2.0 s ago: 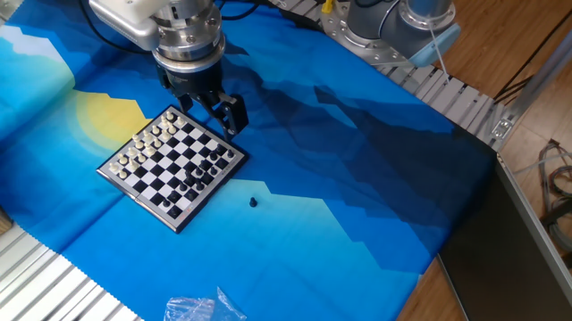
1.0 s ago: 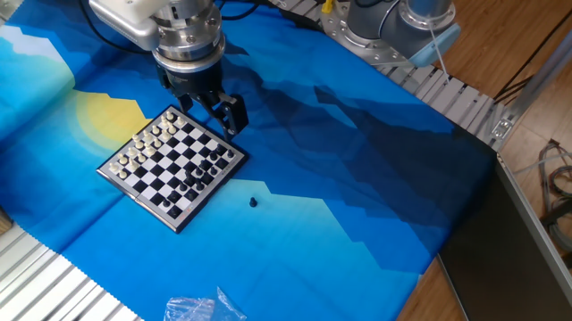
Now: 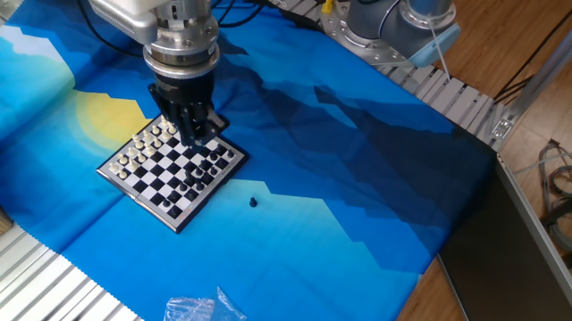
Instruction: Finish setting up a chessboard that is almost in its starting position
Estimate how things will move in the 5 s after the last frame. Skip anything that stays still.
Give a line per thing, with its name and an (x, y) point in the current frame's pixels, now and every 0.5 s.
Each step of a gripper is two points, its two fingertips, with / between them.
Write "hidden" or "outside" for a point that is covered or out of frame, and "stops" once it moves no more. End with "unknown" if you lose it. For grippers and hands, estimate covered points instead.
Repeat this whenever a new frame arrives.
gripper: (195, 145)/(195, 145) (200, 151)/(199, 151) (228, 173)/(227, 172) (251, 180)/(251, 179) (255, 181)/(255, 180) (254, 181)/(253, 181) (247, 182)/(247, 182) (247, 179)/(246, 179) (258, 172)/(258, 172) (265, 165)/(265, 165) (263, 173)/(263, 173)

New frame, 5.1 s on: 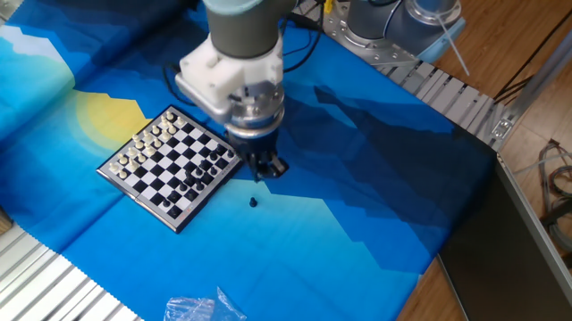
gripper: (261, 178)/(259, 176) (257, 192)/(244, 182) (257, 199)/(238, 184) (258, 200)/(239, 185) (258, 201)/(241, 189) (261, 204)/(245, 193) (262, 205)/(247, 195) stops

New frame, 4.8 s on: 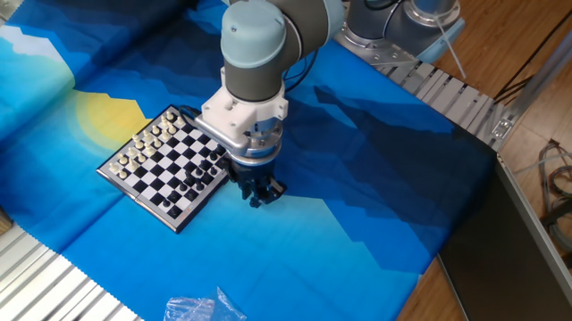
black chess pawn: (253, 202) (253, 202) (252, 202) (251, 201) (249, 200) (241, 194) (235, 190) (221, 183) (219, 182) (215, 184) (206, 188)
gripper: (260, 205)/(248, 196) (260, 204)/(248, 196) (257, 203)/(249, 197) (254, 200)/(250, 198) (253, 200)/(250, 198) (247, 195)/(245, 194) (235, 187)/(234, 187) (223, 182)/(223, 182) (221, 180)/(221, 179) (220, 181)/(219, 181) (208, 186)/(208, 186)

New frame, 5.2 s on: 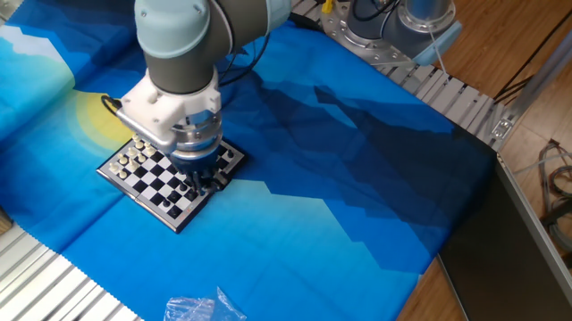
black chess pawn: (201, 191) (200, 194) (201, 197) (200, 200) (197, 206) (195, 206) (194, 207) (195, 206) (195, 206) (194, 207) (190, 210)
gripper: (202, 190)/(202, 190) (199, 193)/(199, 192) (201, 196)/(201, 195) (201, 198)/(200, 198) (198, 203)/(197, 203) (196, 205)/(195, 205) (195, 205)/(195, 204) (196, 203)/(196, 203) (196, 203)/(196, 203) (195, 204)/(194, 203) (190, 207)/(190, 207)

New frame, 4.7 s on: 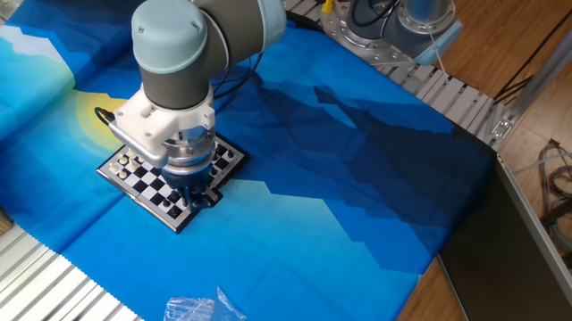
black chess pawn: (193, 208) (189, 211) (183, 211) (180, 208) (180, 205) (181, 202) stops
gripper: (193, 205)/(192, 205) (189, 208)/(189, 208) (184, 210)/(184, 210) (181, 207)/(181, 206) (182, 203)/(181, 203) (183, 201)/(182, 201) stops

